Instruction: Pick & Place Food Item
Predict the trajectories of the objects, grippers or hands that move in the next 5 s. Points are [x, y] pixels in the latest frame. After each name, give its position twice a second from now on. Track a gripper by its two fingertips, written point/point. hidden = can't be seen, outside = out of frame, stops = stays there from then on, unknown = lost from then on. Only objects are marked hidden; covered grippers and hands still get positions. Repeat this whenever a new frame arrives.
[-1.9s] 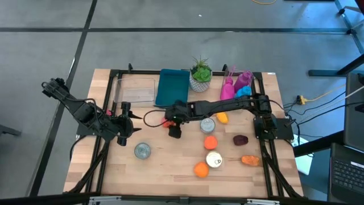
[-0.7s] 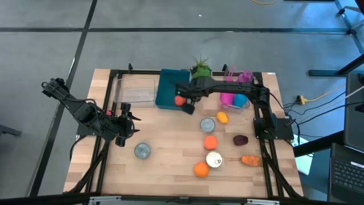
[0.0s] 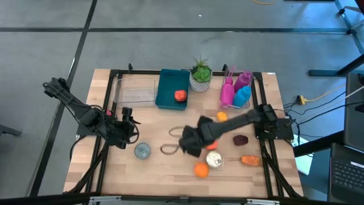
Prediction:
orange-red peach: [210, 142] hidden hidden [211, 140] [201, 124] [189, 105] [177, 85] [177, 81] [179, 80] stops
robot's left gripper: [141, 125]/[139, 133] [141, 128]/[139, 137] [141, 130]/[138, 138] [141, 129]/[139, 137] [141, 129]/[139, 137] [141, 129]/[139, 138] [140, 130]/[138, 139] [140, 130]/[138, 138] [141, 130]/[139, 138] [145, 136]/[143, 144] [146, 137]/[144, 145]
robot's right gripper: [194, 142]/[199, 128] [206, 149]/[213, 137] [207, 146]/[214, 135] [206, 143]/[212, 133] [184, 111]/[190, 100] [170, 87]/[178, 75] [183, 102]/[190, 90] [198, 127]/[204, 115] [200, 162]/[206, 150] [196, 175]/[203, 163] [198, 181]/[204, 169]

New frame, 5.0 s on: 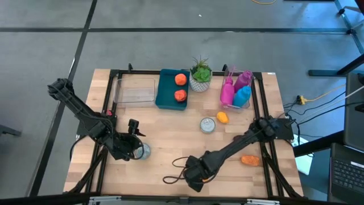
round orange: [202, 175] hidden [173, 130] [169, 127] [170, 129] [171, 129] [171, 126] [171, 126] [171, 125] [171, 117] [170, 105]
robot's left gripper: [146, 137]/[144, 145] [150, 134]/[148, 142] [159, 127]/[159, 136] [168, 121]/[167, 130] [169, 123]/[167, 132] [168, 119]/[167, 134] [171, 119]/[170, 135] [171, 120]/[170, 134] [171, 118]/[170, 131] [169, 112]/[170, 124] [165, 80]/[169, 90]
robot's right gripper: [198, 181]/[205, 169] [188, 161]/[192, 148] [171, 136]/[175, 122] [169, 136]/[173, 121] [170, 137]/[173, 122] [172, 136]/[174, 121] [171, 133]/[174, 118] [171, 133]/[174, 118] [171, 129]/[175, 115] [173, 132]/[176, 117] [181, 137]/[184, 122]

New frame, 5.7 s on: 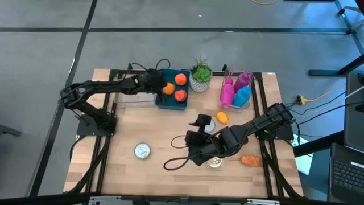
yellow mango: [222, 117] [222, 117] hidden hidden [222, 118] [223, 119] hidden [181, 114] [172, 117] [168, 121] [169, 121]
robot's left gripper: [167, 81]/[170, 93] [160, 90]/[159, 105] [146, 100]/[145, 115] [146, 104]/[146, 119] [146, 103]/[146, 119] [146, 103]/[146, 119] [146, 103]/[146, 119] [157, 109]/[156, 124] [155, 105]/[153, 121] [167, 108]/[165, 125] [176, 111]/[174, 127]
robot's right gripper: [185, 137]/[189, 123] [208, 129]/[214, 119] [219, 123]/[226, 114] [219, 128]/[226, 117] [221, 123]/[228, 114] [221, 124]/[227, 115] [213, 123]/[217, 117] [186, 118]/[189, 109] [172, 123]/[174, 113] [168, 126]/[169, 116] [170, 128]/[170, 118]

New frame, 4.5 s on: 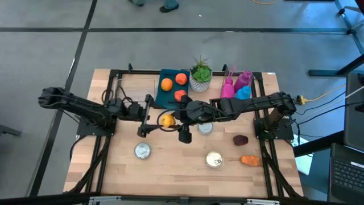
yellow mango: [168, 121] [169, 121] [170, 120] [170, 120] [169, 110] [168, 97] [170, 94] [173, 91] [177, 88] stops
robot's left gripper: [167, 108]/[165, 125] [176, 111]/[174, 127] [175, 109]/[173, 124] [174, 111]/[173, 121] [174, 108]/[173, 117] [167, 88]/[169, 96] [166, 72]/[169, 76] [173, 78]/[176, 85] [176, 93]/[172, 102] [161, 105]/[158, 117] [161, 109]/[159, 121]
robot's right gripper: [168, 126]/[169, 116] [170, 128]/[170, 118] [170, 129]/[171, 119] [170, 129]/[171, 119] [171, 134]/[172, 122] [181, 131]/[184, 117] [181, 134]/[184, 120] [182, 136]/[185, 121] [200, 135]/[205, 123] [226, 138]/[233, 130] [238, 144]/[245, 135]

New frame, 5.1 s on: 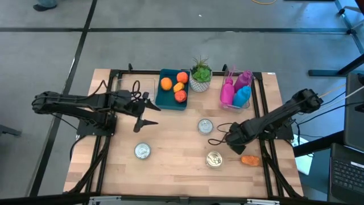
dark purple fruit: hidden hidden hidden hidden hidden hidden [201, 123] [189, 117] stops
robot's left gripper: [162, 110]/[159, 122] [162, 110]/[160, 122] [162, 108]/[160, 121] [162, 109]/[160, 121] [162, 108]/[160, 121] [162, 107]/[161, 119] [163, 105]/[163, 117] [162, 105]/[161, 118] [179, 104]/[177, 120] [189, 105]/[185, 121] [192, 106]/[188, 122]
robot's right gripper: [241, 144]/[248, 136] [241, 142]/[247, 135] [229, 137]/[233, 132] [226, 135]/[230, 129] [226, 135]/[229, 127] [218, 132]/[220, 126] [203, 127]/[205, 121] [189, 121]/[191, 113] stops

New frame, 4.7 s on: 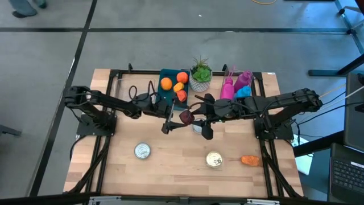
dark purple fruit: [187, 117] [187, 117] [187, 117] [179, 100] [170, 84] [170, 95] [167, 95] stops
robot's left gripper: [191, 107]/[188, 123] [191, 107]/[188, 122] [191, 108]/[188, 120] [187, 89]/[188, 100] [171, 76]/[174, 83] [173, 89]/[176, 97] [177, 82]/[177, 95] [159, 104]/[158, 119] [163, 113]/[163, 128] stops
robot's right gripper: [190, 123]/[191, 114] [190, 123]/[191, 115] [190, 127]/[191, 118] [197, 128]/[200, 116] [197, 130]/[200, 118] [197, 131]/[200, 119] [203, 124]/[208, 113] [229, 151]/[237, 143] [246, 163]/[253, 154] [247, 163]/[251, 153] [248, 164]/[253, 155]

